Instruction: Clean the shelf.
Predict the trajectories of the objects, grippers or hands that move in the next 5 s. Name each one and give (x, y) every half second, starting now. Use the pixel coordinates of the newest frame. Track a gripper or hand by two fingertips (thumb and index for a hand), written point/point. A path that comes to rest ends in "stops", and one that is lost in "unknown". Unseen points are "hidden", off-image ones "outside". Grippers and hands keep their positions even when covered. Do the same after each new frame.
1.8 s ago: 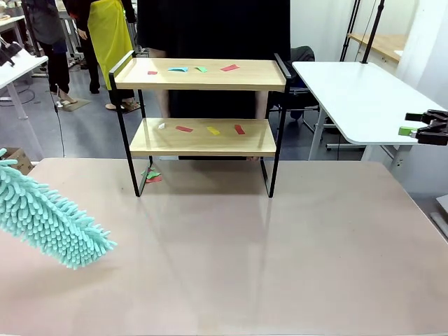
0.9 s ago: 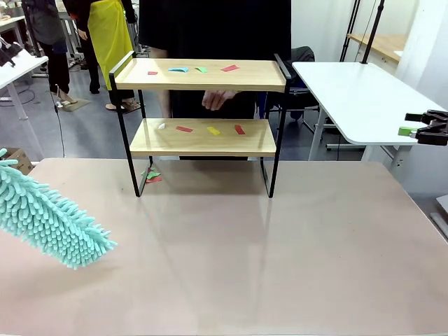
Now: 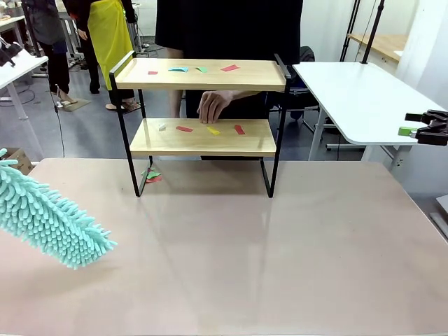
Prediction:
turquoise microfiber duster: (41, 216) (43, 214) (65, 206) (129, 183) (185, 151) (207, 145) (229, 138) (247, 134) (237, 133) (225, 131) (238, 124)
hand on the right: (199, 113)/(202, 123) (200, 114)/(202, 123) (200, 115)/(202, 123) outside outside outside outside outside (249, 150)/(251, 156) stops
robot's left gripper: outside outside outside outside (79, 161)/(79, 160) (84, 162)/(83, 161) (162, 162)/(159, 163) (207, 156)/(202, 157) (209, 157)/(204, 158) (195, 147)/(190, 149) (221, 142)/(215, 144)

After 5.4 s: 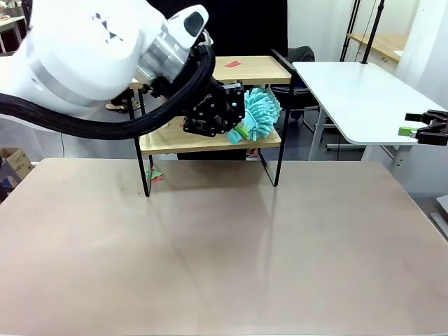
turquoise microfiber duster: (257, 115) (259, 114) (265, 114) (260, 118) (254, 124) (247, 128) (215, 129) (176, 127) (152, 123) (164, 121) (186, 126)
yellow paper scrap: hidden hidden hidden (216, 127) hidden (216, 127) hidden hidden (73, 183) (64, 182) (64, 182)
red paper strip: (188, 126) (188, 126) (188, 126) hidden hidden (188, 126) hidden hidden (132, 169) stops
robot's left gripper: (247, 134)/(242, 136) (258, 133)/(252, 136) (268, 130)/(263, 133) (267, 134)/(262, 136) (265, 144)/(260, 146) (264, 151)/(258, 153) (230, 160)/(225, 161) (162, 166)/(156, 166) (158, 151)/(152, 150) (170, 150)/(164, 149) (158, 162)/(153, 161)

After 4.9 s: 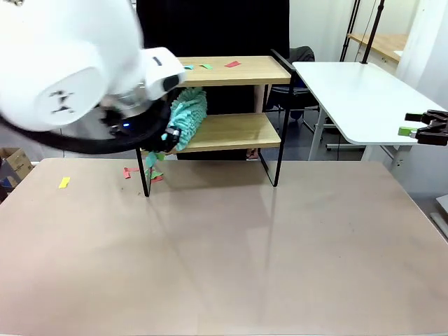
turquoise microfiber duster: (179, 123) (190, 142) (150, 168) (83, 199) (42, 218) stops
hand on the right: (249, 150)/(251, 156) (249, 150)/(251, 156) outside outside (249, 150)/(251, 156) (249, 150)/(251, 156) (245, 144)/(247, 150) (222, 101)/(225, 109) (194, 41)/(193, 47) (194, 52)/(193, 58) (194, 52)/(193, 58)
robot's left gripper: (161, 158)/(156, 157) (138, 170)/(136, 170) (49, 185)/(49, 183) outside outside stops

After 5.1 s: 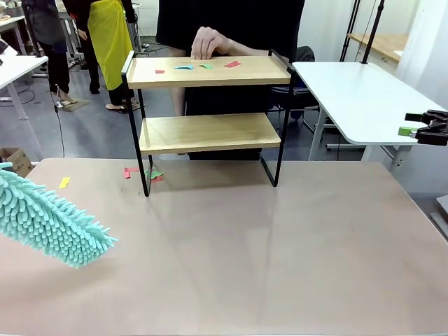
turquoise microfiber duster: (42, 218) (62, 200) (143, 79) (240, 4) (252, 3) (266, 4) (289, 7) (283, 31) (277, 49) (250, 54) (218, 57)
hand on the right: (194, 52)/(193, 58) (194, 53)/(193, 58) (198, 29)/(202, 39) (237, 43)/(239, 54) outside outside outside outside outside outside outside
robot's left gripper: outside outside outside outside outside outside outside/(295, 3) (311, 42)/(304, 44) (307, 63)/(301, 64) (292, 80)/(285, 81) (238, 81)/(231, 81)

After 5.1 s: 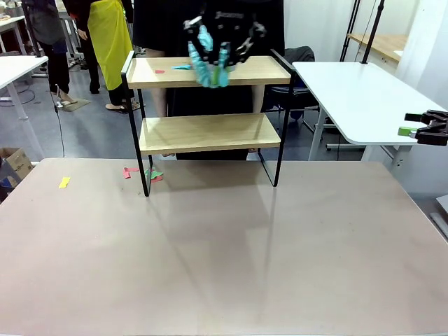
turquoise microfiber duster: (212, 57) (131, 60) (117, 49) (121, 57) (123, 14) (150, 17) (142, 82) (133, 148) (125, 190) (119, 194) (122, 196)
small red paper square: (160, 71) hidden (136, 71) (89, 227) stops
blue paper scrap: (181, 67) hidden (132, 197) (132, 197) (132, 197) (132, 197) hidden hidden hidden hidden hidden
red paper strip: hidden hidden hidden hidden (92, 140) (76, 192) stops
robot's left gripper: (223, 83)/(216, 83) (143, 87)/(136, 85) (128, 66)/(119, 63) (131, 74)/(123, 72) (117, 22)/(109, 21) (86, 38)/(81, 39) (37, 42)/(36, 38) (45, 76)/(49, 72) (26, 118)/(32, 115) stops

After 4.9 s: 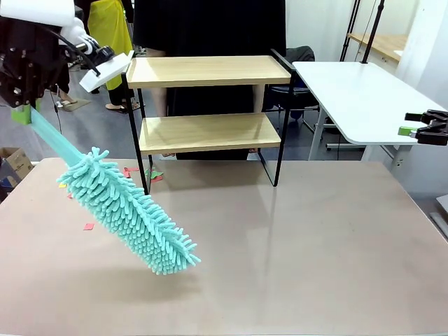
turquoise microfiber duster: (114, 198) (152, 189) (214, 187) (255, 190) (250, 183) stops
robot's left gripper: (24, 121)/(31, 117) (50, 124)/(56, 121) (107, 167)/(110, 163) (147, 196)/(148, 191) (145, 189)/(146, 185) stops
robot's right gripper: (407, 118)/(402, 130) (409, 113)/(403, 125) (386, 77)/(380, 87) (348, 76)/(354, 84) (337, 84)/(355, 90) (339, 94)/(354, 104) (339, 116)/(344, 141) (324, 126)/(336, 148) (318, 145)/(332, 167) (304, 151)/(313, 174) (293, 169)/(302, 190)

